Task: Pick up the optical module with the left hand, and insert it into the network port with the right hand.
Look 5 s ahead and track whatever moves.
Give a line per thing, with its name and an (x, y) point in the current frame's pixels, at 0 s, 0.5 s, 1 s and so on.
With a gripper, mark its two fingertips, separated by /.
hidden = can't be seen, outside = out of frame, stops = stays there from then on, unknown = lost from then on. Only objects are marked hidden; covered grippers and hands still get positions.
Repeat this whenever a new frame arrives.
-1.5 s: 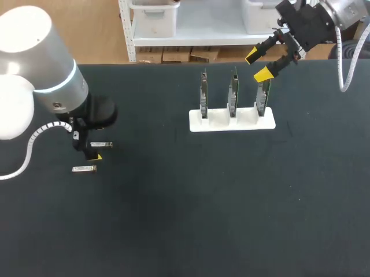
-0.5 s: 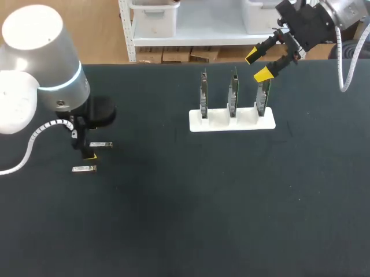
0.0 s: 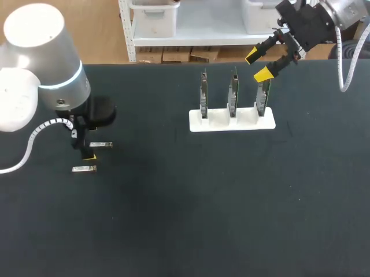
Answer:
silver optical module: (101, 144) (100, 143) (100, 142) (98, 129) (96, 112) (98, 96) (115, 77) (120, 74) (153, 67) (186, 59) (197, 55)
robot's left gripper: (93, 130)/(92, 157) (94, 132)/(92, 156) (91, 142)/(91, 146) (94, 136)/(94, 139) (90, 103)/(90, 106) (87, 101)/(87, 105) (113, 82)/(113, 86) (112, 81)/(112, 85) (163, 69)/(162, 73) (182, 67)/(181, 71) (194, 60)/(193, 64)

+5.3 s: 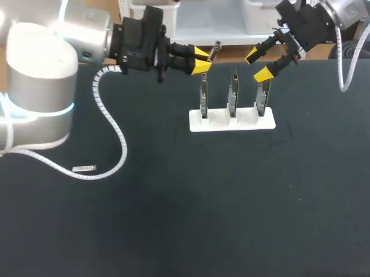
silver optical module: (213, 53) (232, 53) (239, 50) (240, 50) (244, 52) (245, 50) (241, 51) stops
robot's left gripper: (207, 60)/(208, 65) (227, 62)/(227, 67) (233, 57)/(233, 61) (235, 58)/(236, 61) (238, 61)/(239, 64) (241, 60)/(242, 63) (237, 61)/(238, 63) (236, 63)/(237, 66) stops

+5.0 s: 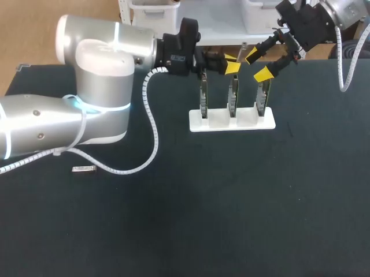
robot's left gripper: (237, 64)/(238, 66) (240, 64)/(241, 66) (239, 65)/(240, 67) (239, 65)/(240, 67) (239, 65)/(240, 67) (239, 65)/(240, 67) (239, 65)/(240, 67) (239, 65)/(240, 67) (239, 65)/(240, 67) (238, 64)/(240, 68) (237, 57)/(243, 76)
robot's right gripper: (256, 78)/(248, 61) (256, 78)/(248, 61) (256, 78)/(248, 61) (265, 67)/(257, 50) (258, 59)/(250, 40) (248, 57)/(238, 37) (246, 57)/(238, 39) (246, 57)/(240, 38) (245, 55)/(241, 43) (243, 51)/(242, 48) (243, 51)/(242, 48)

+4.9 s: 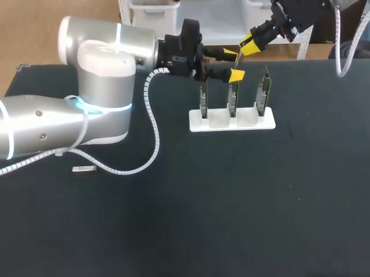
silver optical module: (240, 56) (240, 56) (240, 57) (240, 57) (240, 57) (240, 57) (239, 58) (237, 58) (235, 60) (235, 62) (236, 64)
robot's left gripper: (236, 58)/(242, 74) (235, 51)/(240, 75) (218, 54)/(222, 77) (221, 55)/(224, 79) stops
robot's right gripper: (243, 51)/(242, 48) (243, 51)/(242, 48) (242, 52)/(241, 49) (242, 52)/(241, 49) (242, 53)/(241, 49) (242, 52)/(241, 49) (244, 54)/(243, 51) (240, 53)/(239, 50) (235, 55)/(234, 52) (234, 57)/(233, 54) (238, 61)/(237, 58)

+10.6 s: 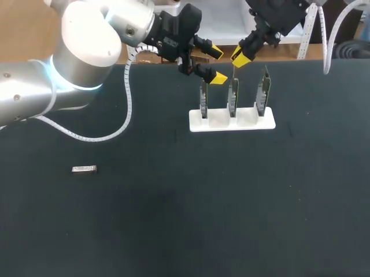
silver optical module: (235, 68) (235, 69) (234, 70) (234, 71) (234, 72) (234, 74) (234, 77) stops
robot's right gripper: (235, 64)/(234, 61) (235, 66)/(234, 63) (236, 66)/(235, 64) (236, 68)/(235, 65) (235, 68)/(234, 66) (235, 71)/(234, 68) (235, 74)/(233, 68) (244, 73)/(238, 56) (249, 76)/(244, 57) (250, 73)/(248, 63) (245, 66)/(245, 66)

